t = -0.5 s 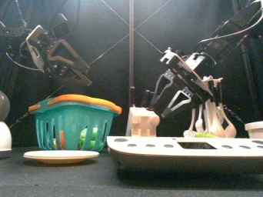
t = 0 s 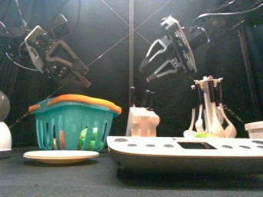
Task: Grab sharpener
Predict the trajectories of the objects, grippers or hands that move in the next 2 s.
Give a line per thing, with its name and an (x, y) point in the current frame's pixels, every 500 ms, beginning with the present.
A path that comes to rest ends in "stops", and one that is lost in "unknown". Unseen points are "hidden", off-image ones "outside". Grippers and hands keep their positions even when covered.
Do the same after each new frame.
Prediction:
robot's left gripper: (74, 68) (74, 67) (111, 61) (129, 91) (126, 97)
robot's right gripper: (153, 58) (165, 60) (166, 80) (165, 82) (161, 84)

